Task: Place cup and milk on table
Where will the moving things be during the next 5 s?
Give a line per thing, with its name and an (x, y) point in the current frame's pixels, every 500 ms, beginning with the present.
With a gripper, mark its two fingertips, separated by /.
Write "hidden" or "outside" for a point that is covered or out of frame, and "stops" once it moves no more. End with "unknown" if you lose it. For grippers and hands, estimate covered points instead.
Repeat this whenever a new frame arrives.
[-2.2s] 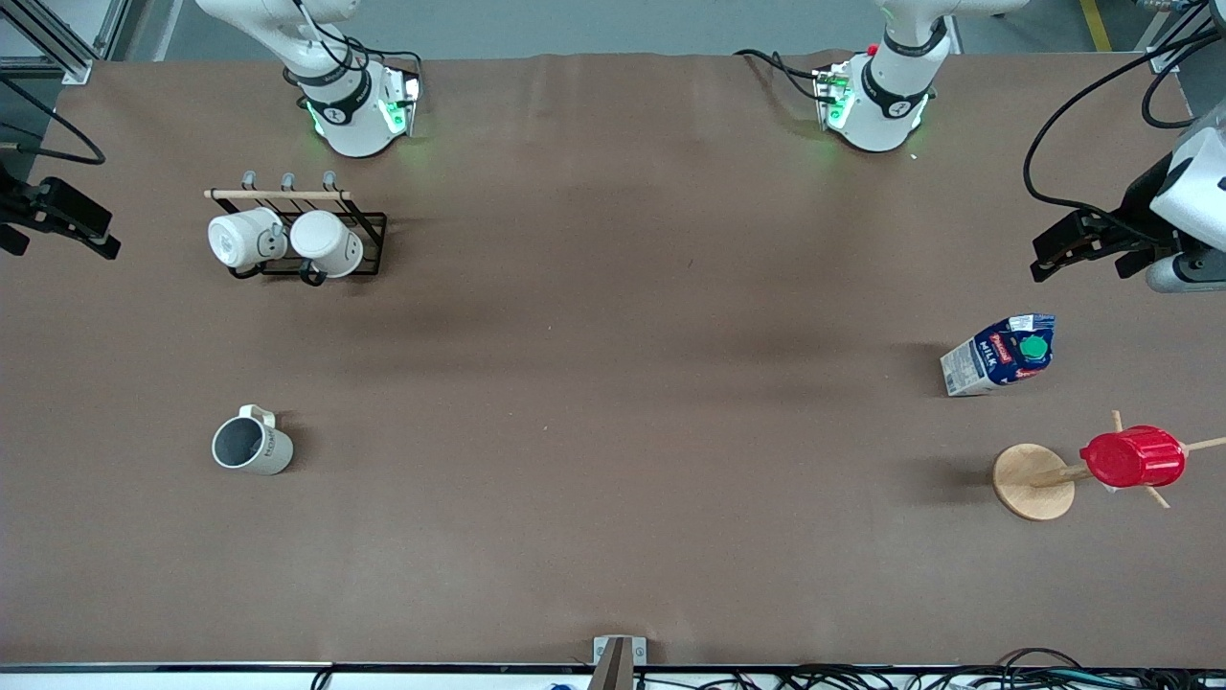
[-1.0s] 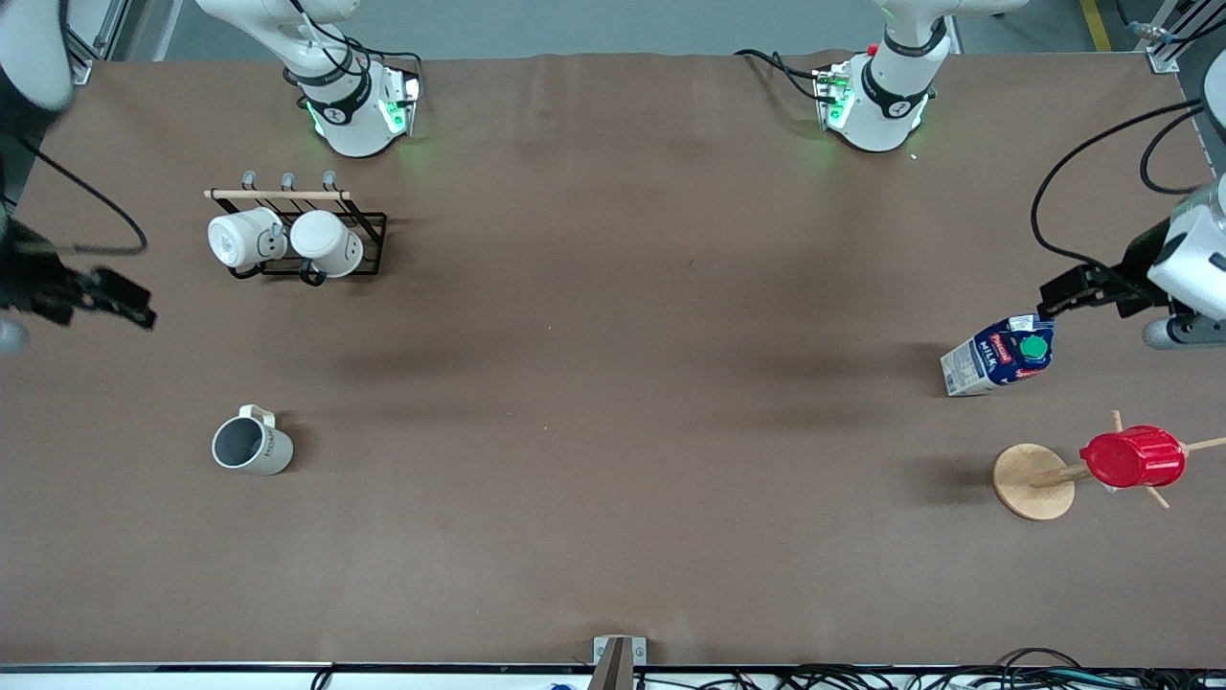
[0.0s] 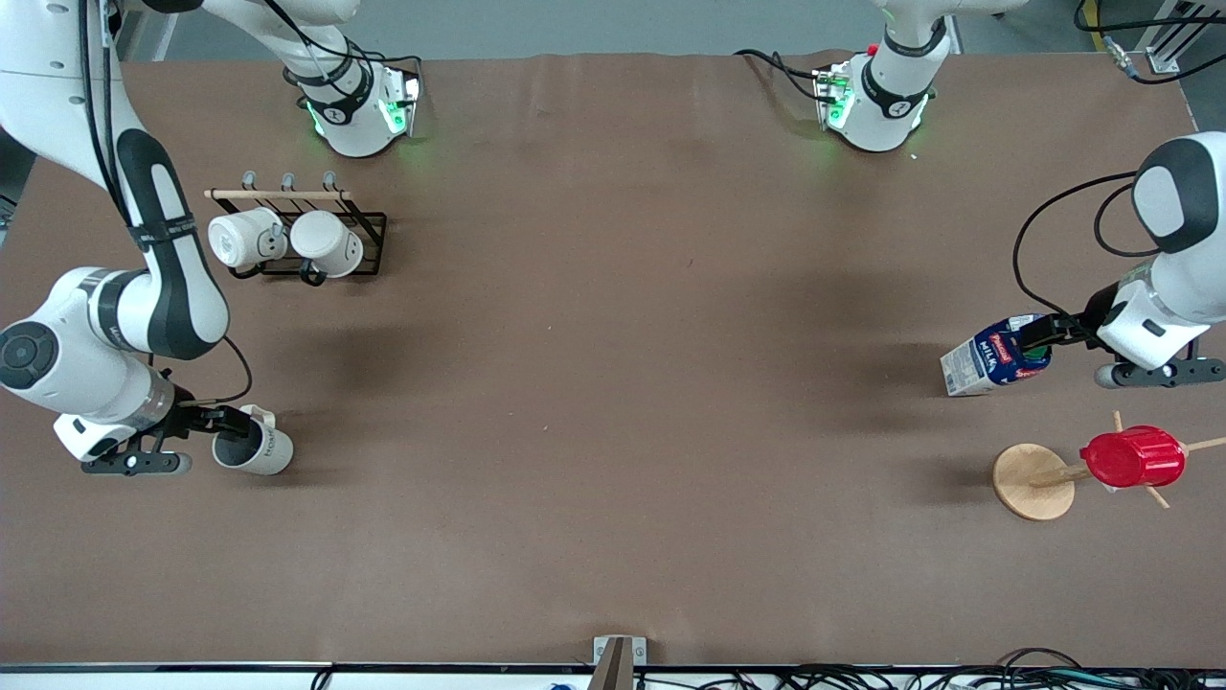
grey mug: (253, 443) (261, 440) (269, 437) (341, 423) (483, 390) (573, 363) (607, 353) stops
blue and white milk carton: (998, 357) (998, 357) (998, 357) (1001, 356) (1005, 354) (994, 359) (963, 374) (897, 372) (797, 362) (733, 355) (704, 353)
robot's left gripper: (1025, 348)/(1087, 344) (1006, 360)/(1065, 356) (999, 357)/(1056, 353) (1012, 358)/(1053, 354) (1028, 350)/(1052, 348) (1033, 358)/(1059, 357) (987, 369)/(1014, 371) (914, 363)/(941, 366) (801, 344)/(827, 346) (719, 336)/(745, 338) (683, 330)/(708, 331)
robot's right gripper: (185, 432)/(240, 431) (198, 445)/(245, 444) (224, 446)/(228, 446) (307, 427)/(309, 427) (471, 382)/(474, 382) (560, 364)/(562, 365) (584, 348)/(587, 348) (568, 346)/(597, 354) (394, 334)/(452, 366) (168, 306)/(240, 330) (71, 250)/(147, 267)

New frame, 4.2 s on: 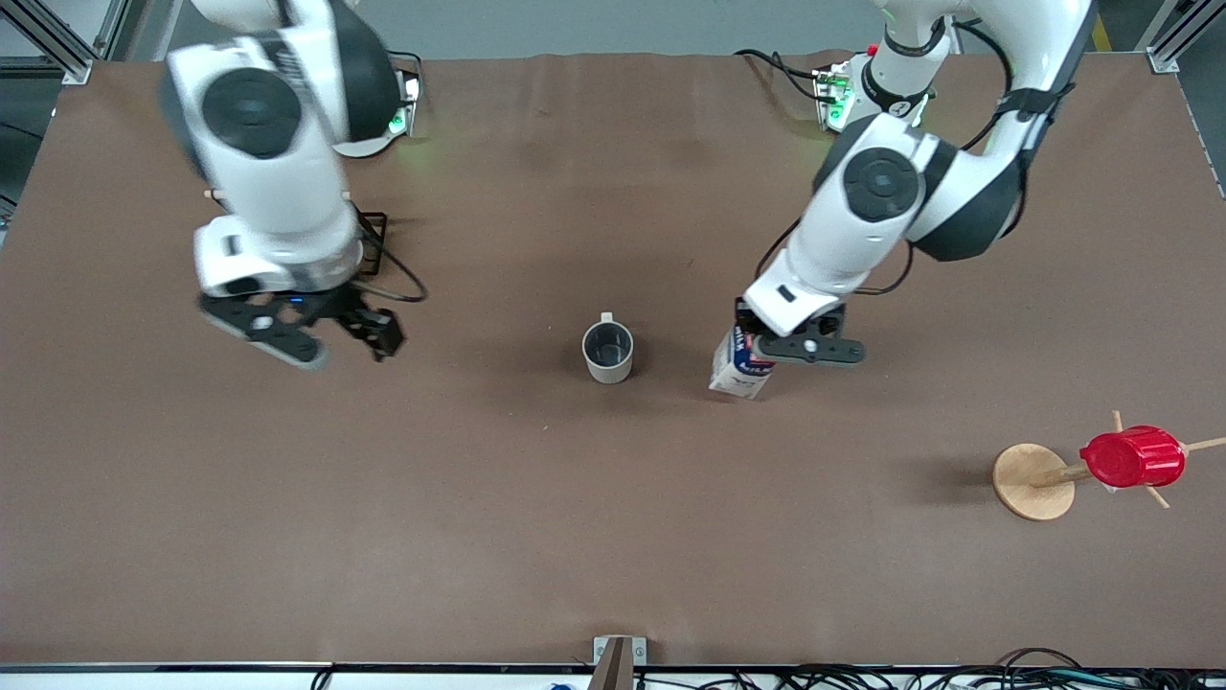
blue and white milk carton: (747, 357) (719, 354) (690, 352) (674, 351) (669, 336) stops
robot's left gripper: (752, 341)/(777, 343) (703, 337)/(728, 338) (675, 332)/(700, 333) (668, 346)/(692, 345) (661, 329)/(685, 328) (662, 328)/(686, 327) (662, 329)/(687, 328) (646, 331)/(704, 329) (679, 339)/(743, 331) (840, 349)/(911, 339) (994, 289)/(1073, 290)
robot's right gripper: (308, 322)/(372, 354) (83, 267)/(161, 285) (43, 249)/(122, 263) (61, 251)/(142, 259) (62, 246)/(145, 253) stops

